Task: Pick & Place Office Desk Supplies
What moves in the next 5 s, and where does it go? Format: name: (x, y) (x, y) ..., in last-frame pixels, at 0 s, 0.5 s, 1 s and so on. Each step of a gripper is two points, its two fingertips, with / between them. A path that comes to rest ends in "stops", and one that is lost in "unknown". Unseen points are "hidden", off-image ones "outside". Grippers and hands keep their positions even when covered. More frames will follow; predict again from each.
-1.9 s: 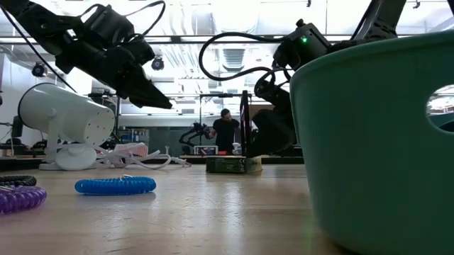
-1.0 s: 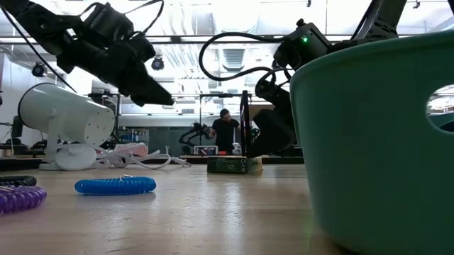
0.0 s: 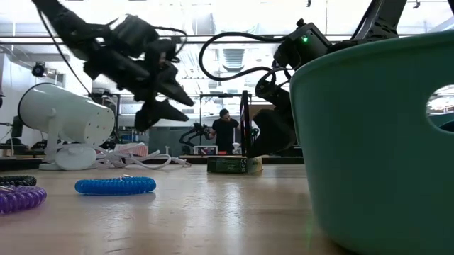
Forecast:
robot's left gripper: (187, 120)/(192, 105) (202, 139)/(210, 127) (203, 149)/(212, 138) (214, 148)/(222, 137) (213, 164)/(222, 152) (215, 163)/(225, 152) (218, 160)/(228, 150) (219, 161)/(230, 150) (225, 157)/(233, 148) (225, 157)/(233, 147) (229, 173)/(238, 162)
robot's right gripper: (248, 170)/(251, 168) (248, 170)/(251, 169) (251, 173)/(254, 171) (252, 173)/(254, 172) (252, 174)/(255, 173) (254, 176)/(257, 175) (255, 176)/(257, 175) (255, 176)/(257, 175) (255, 177)/(257, 175) (258, 179)/(260, 178) (260, 181)/(263, 179)

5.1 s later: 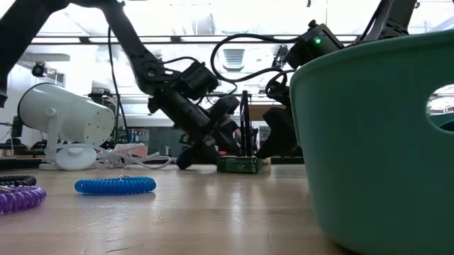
robot's left gripper: (232, 175)/(242, 165) (235, 170)/(245, 160) (234, 171)/(244, 161) (232, 173)/(242, 163) (231, 173)/(242, 163) (231, 173)/(241, 163) (233, 171)/(243, 161) (232, 164)/(242, 153) (231, 165)/(241, 154) (234, 170)/(244, 160) (238, 170)/(247, 159)
robot's right gripper: (261, 181)/(263, 180) (261, 181)/(263, 180) (257, 167)/(259, 166) (255, 157)/(257, 156) (257, 159)/(260, 159) (260, 169)/(262, 167) (262, 171)/(264, 170) (266, 175)/(268, 174) (267, 177)/(269, 175) (269, 178)/(271, 177) (272, 180)/(274, 179)

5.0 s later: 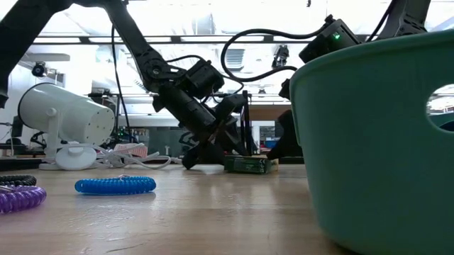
yellow and green crayon box: (251, 164) (253, 164) (254, 163) (256, 163) (257, 163) (258, 163) stops
robot's left gripper: (238, 170)/(247, 159) (240, 168)/(249, 157) (242, 167)/(251, 156) (244, 166)/(253, 154) (244, 166)/(254, 154) (246, 177)/(256, 165) (251, 174)/(261, 161) (251, 175)/(262, 163) (251, 176)/(260, 164) (251, 175)/(261, 164) (252, 165)/(262, 153)
robot's right gripper: (272, 180)/(274, 179) (274, 183)/(276, 181) (277, 185)/(279, 184) (278, 186)/(280, 184) (282, 189)/(284, 187) stops

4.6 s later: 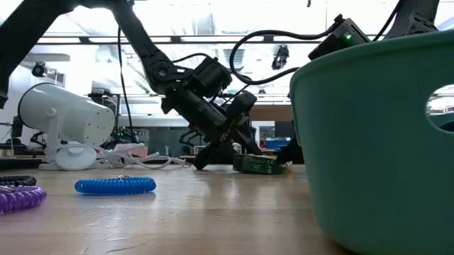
yellow and green crayon box: (261, 164) (261, 163) (261, 163) (260, 163) (258, 162) (256, 161) (253, 160) stops
robot's left gripper: (251, 174)/(262, 163) (251, 165)/(261, 154) (252, 165)/(262, 153) (248, 173)/(268, 149) (251, 172)/(271, 141) stops
robot's right gripper: (282, 190)/(284, 187) (282, 189)/(284, 187) (282, 189)/(284, 187) (282, 189)/(283, 187) (280, 188)/(282, 186) (272, 181)/(274, 179) (267, 173)/(269, 172) stops

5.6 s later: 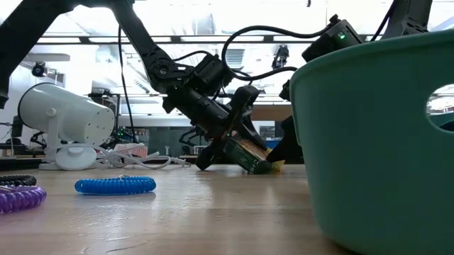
yellow and green crayon box: (254, 155) (254, 154) (254, 154) (254, 154) (255, 153) (262, 119) (259, 51) (257, 14) (282, 2) (326, 1) (346, 1)
robot's left gripper: (255, 166)/(266, 151) (257, 164)/(264, 154) (256, 165)/(264, 155) (256, 165)/(264, 155) (258, 163)/(265, 154) (266, 124)/(270, 115) (261, 41)/(257, 39) (269, 3)/(261, 4) outside outside outside
robot's right gripper: (266, 172)/(268, 170) (266, 171)/(268, 170) (265, 167)/(267, 166) (287, 137)/(288, 136) (323, 104)/(322, 105) (335, 112)/(334, 113) (336, 116)/(335, 116) (333, 113)/(333, 112) stops

